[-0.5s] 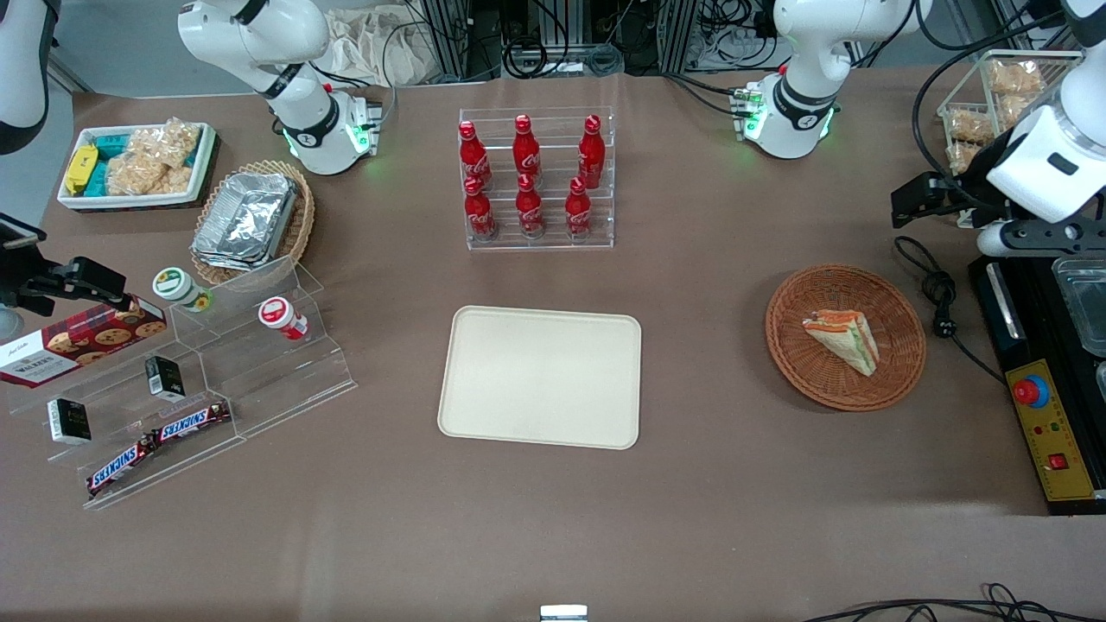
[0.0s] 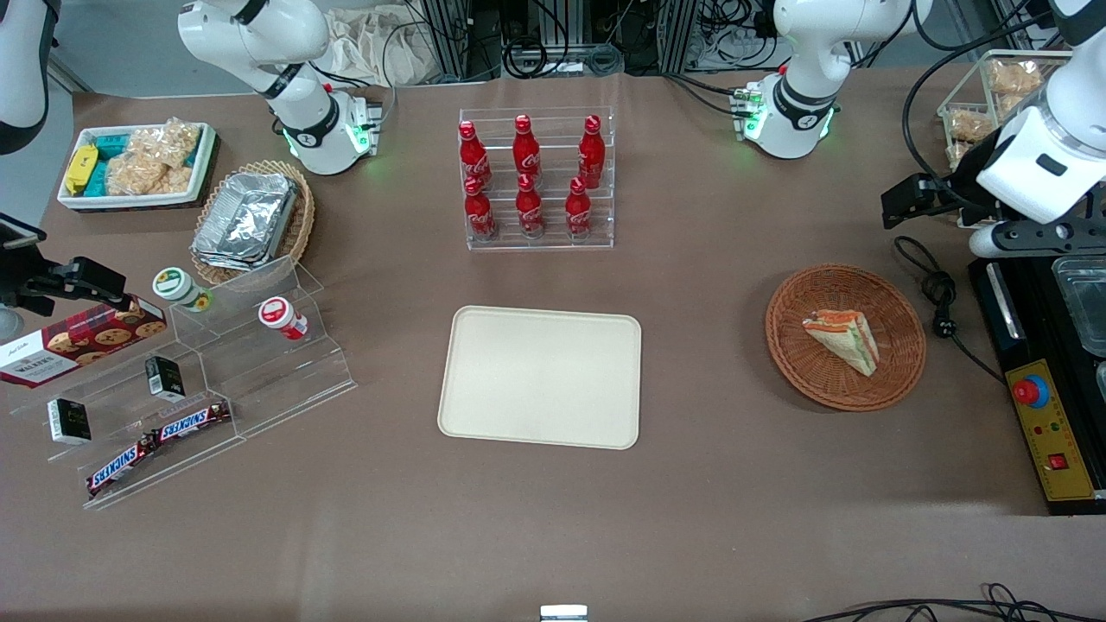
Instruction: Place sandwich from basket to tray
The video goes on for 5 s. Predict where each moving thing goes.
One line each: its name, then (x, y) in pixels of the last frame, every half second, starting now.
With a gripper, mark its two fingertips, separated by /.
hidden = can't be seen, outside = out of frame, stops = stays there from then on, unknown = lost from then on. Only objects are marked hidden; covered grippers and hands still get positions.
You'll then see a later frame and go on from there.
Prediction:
triangular sandwich: (845, 339) (845, 339) (845, 339) (845, 339) (845, 339) (845, 339) (845, 339) (845, 339) (845, 339) (852, 339) (873, 317)
gripper: (888, 234)/(959, 230) (898, 247)/(958, 224) (902, 272)/(950, 237) (881, 307)/(918, 268) (857, 323)/(888, 286) (841, 339)/(869, 303) (832, 347)/(860, 311) (834, 351)/(860, 317) (840, 343)/(851, 329) (846, 342)/(854, 332) (878, 315)/(885, 308)

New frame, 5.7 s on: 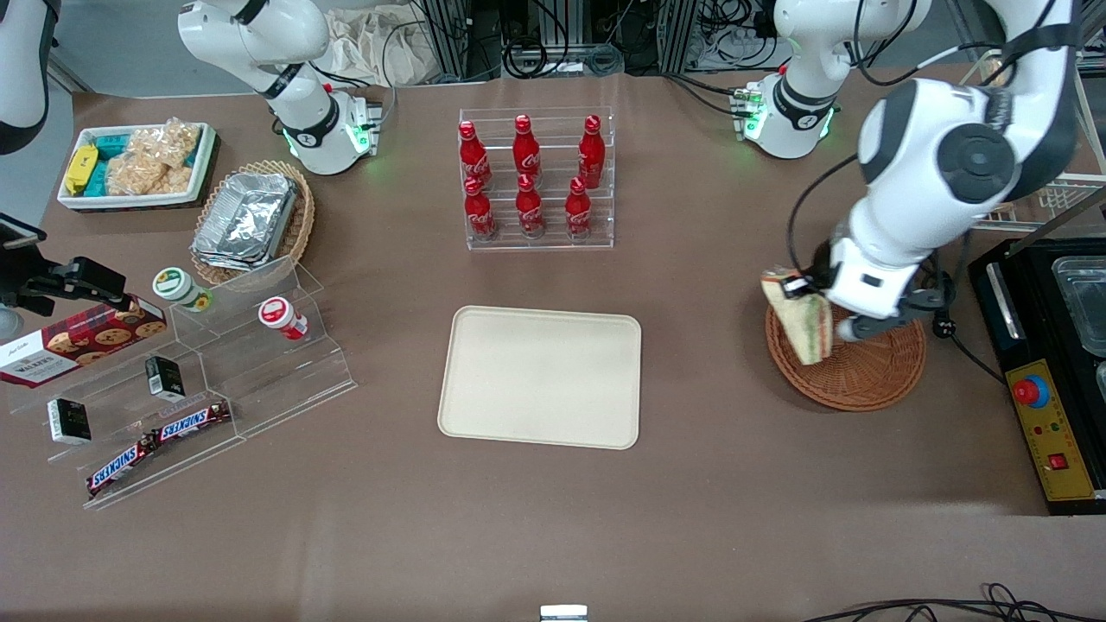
triangular sandwich: (800, 318) (697, 332) (640, 350) (629, 383) (610, 378) stops
gripper: (796, 305)/(806, 301) (691, 313)/(702, 312) (632, 326)/(643, 327) (623, 364)/(632, 364) (597, 356)/(607, 357) (607, 364)/(616, 365) (592, 367)/(630, 368) (623, 390)/(675, 382) (687, 376)/(743, 360) (783, 305)/(845, 288) (877, 229)/(941, 214)

